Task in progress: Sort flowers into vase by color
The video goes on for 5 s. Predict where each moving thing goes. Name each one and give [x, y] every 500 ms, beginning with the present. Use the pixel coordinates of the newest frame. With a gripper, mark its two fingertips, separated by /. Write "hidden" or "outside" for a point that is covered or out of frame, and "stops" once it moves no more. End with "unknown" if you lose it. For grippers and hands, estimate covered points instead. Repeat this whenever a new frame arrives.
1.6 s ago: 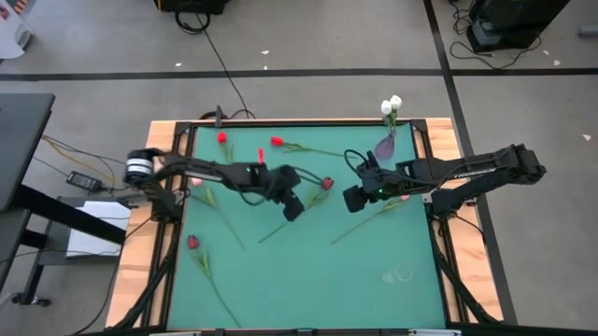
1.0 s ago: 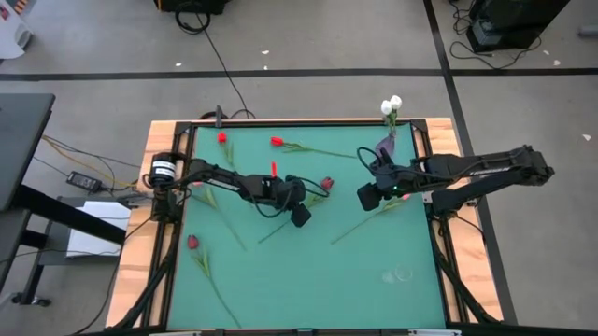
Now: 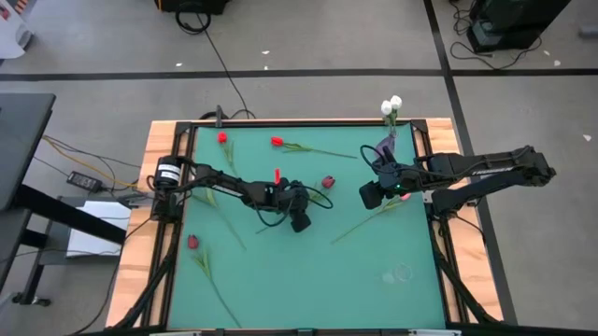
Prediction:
dark red tulip: [300, 206] [306, 181] [313, 160] [320, 156] [327, 153] [337, 154] [356, 156] [392, 141] [420, 120] [413, 115] [407, 109]
robot's left gripper: [298, 206]/[301, 212] [301, 191]/[302, 191] [317, 158]/[317, 159] [323, 162]/[323, 162] [324, 163]/[324, 164] [313, 147]/[313, 158] [281, 144]/[278, 156] stops
robot's right gripper: [360, 193]/[366, 190] [352, 187]/[358, 185] [338, 167]/[342, 164] [327, 158]/[332, 153] [324, 156]/[325, 156] [335, 156]/[335, 155] [353, 160]/[353, 160] [390, 142]/[391, 142] [424, 116]/[424, 116] [415, 111]/[415, 111] [405, 111]/[407, 110]

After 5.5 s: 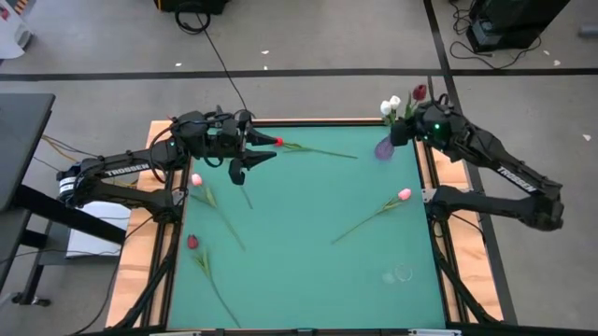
dark red tulip: [406, 114] [394, 132] [389, 133] stops
dark red tulip: [210, 278] [210, 278] [210, 278] [210, 278] [210, 278] [210, 278] [210, 278] [210, 278] [224, 267] [238, 256] [251, 245]
robot's left gripper: [277, 141]/[276, 154] [277, 141]/[276, 154] [277, 141]/[276, 154] [274, 134]/[272, 145] [265, 179]/[271, 182] [221, 237]/[230, 236] [203, 270]/[213, 271] [204, 273]/[213, 274] [205, 276]/[214, 277] [213, 277]/[213, 278] [252, 246]/[252, 246]
robot's right gripper: [398, 118]/[406, 116] [402, 135]/[412, 133] [397, 140]/[402, 138] [387, 137]/[388, 134] [378, 146]/[380, 143] [381, 149]/[382, 144] [385, 152]/[386, 146] [390, 155]/[391, 149] [390, 155]/[391, 149] [385, 150]/[386, 144] [372, 151]/[375, 147]

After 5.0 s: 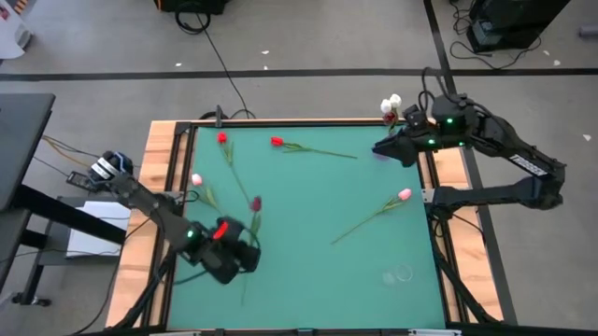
dark red tulip: [251, 245] [285, 206] [311, 174] [309, 172] [311, 168] [345, 146] [384, 130] [402, 117] [406, 108] [409, 100] [410, 100]
robot's left gripper: [252, 246]/[252, 246] [302, 202]/[302, 202] [313, 180]/[313, 180] [311, 182]/[311, 182] [312, 178]/[311, 180] [298, 155]/[298, 165] [274, 148]/[274, 161] stops
robot's right gripper: [372, 151]/[375, 147] [355, 162]/[359, 155] [331, 171]/[333, 162] [304, 181]/[307, 171] [307, 171]/[308, 170] [340, 150]/[340, 149] [375, 135]/[376, 134] [418, 114]/[419, 114] [413, 102]/[414, 101] [403, 101]/[404, 101] [405, 99]/[406, 99]

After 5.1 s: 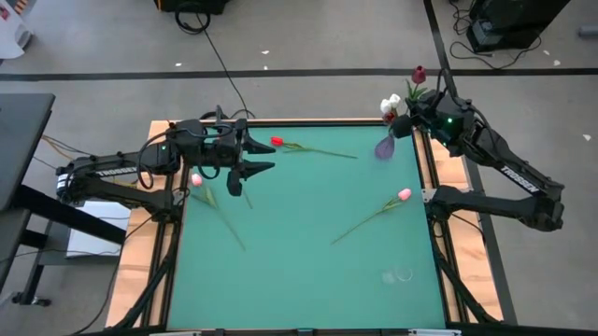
dark red tulip: [410, 100] [411, 100] [412, 99] [402, 114] [396, 123] stops
robot's left gripper: [275, 151]/[274, 164] [275, 151]/[274, 164] [275, 151]/[274, 164] [275, 151]/[274, 164] [275, 151]/[274, 164] [275, 151]/[274, 164] [275, 147]/[274, 160] [264, 170]/[268, 177] [229, 199]/[238, 199] [215, 206]/[224, 202] [208, 209]/[215, 205]
robot's right gripper: [406, 99]/[407, 98] [406, 101]/[407, 101] [408, 100]/[409, 99] [399, 111]/[404, 108] [397, 124]/[410, 120] [392, 148]/[397, 148] [380, 163]/[388, 163] [354, 194]/[365, 192] [360, 203]/[370, 198] [379, 200]/[387, 192] [387, 198]/[393, 189]

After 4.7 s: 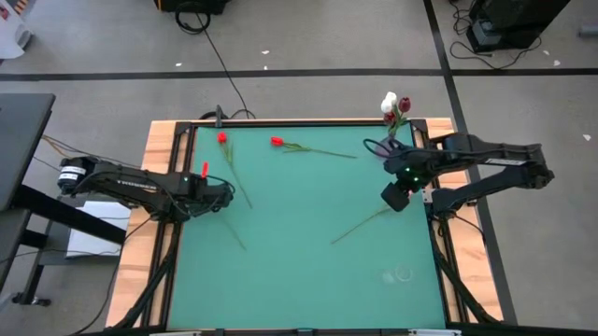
pink tulip: [217, 209] [217, 209] [219, 209] [243, 197] [274, 175] [281, 175] [289, 184] [290, 181] [315, 173] [346, 180] [391, 206]
robot's left gripper: [207, 209]/[215, 205] [211, 210]/[218, 206] [214, 210]/[219, 208] [242, 203]/[242, 203] [280, 178]/[280, 178] [282, 184]/[282, 184] [292, 195]/[292, 196] [294, 188]/[294, 191] [277, 181]/[273, 197] [261, 176]/[257, 193] [261, 176]/[256, 193]
robot's right gripper: [385, 199]/[391, 190] [388, 197]/[394, 188] [386, 195]/[393, 186] [368, 183]/[374, 175] [332, 173]/[337, 165] [290, 184]/[292, 173] [286, 193]/[286, 182] [286, 186]/[286, 185] [308, 174]/[308, 174] [343, 174]/[343, 174] [386, 213]/[385, 213]

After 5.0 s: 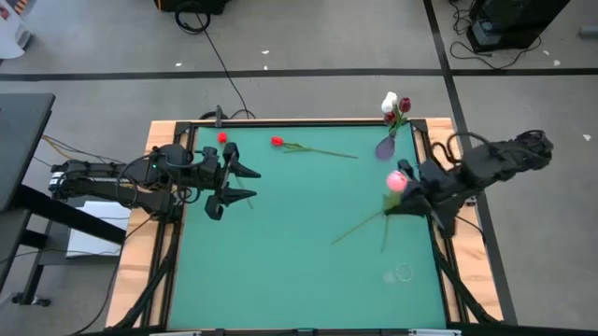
pink tulip: [391, 206] [418, 241] [415, 246] [406, 258] [420, 271] [415, 273] [403, 272] [392, 272] stops
robot's right gripper: [386, 213]/[385, 213] [416, 242]/[416, 242] [413, 250]/[413, 250] [410, 259]/[403, 252] [442, 278]/[432, 273] [429, 268]/[420, 264] [431, 257]/[413, 250] [384, 201]/[383, 201] [388, 210]/[397, 215] [376, 208]/[386, 215] [374, 215]/[381, 220]

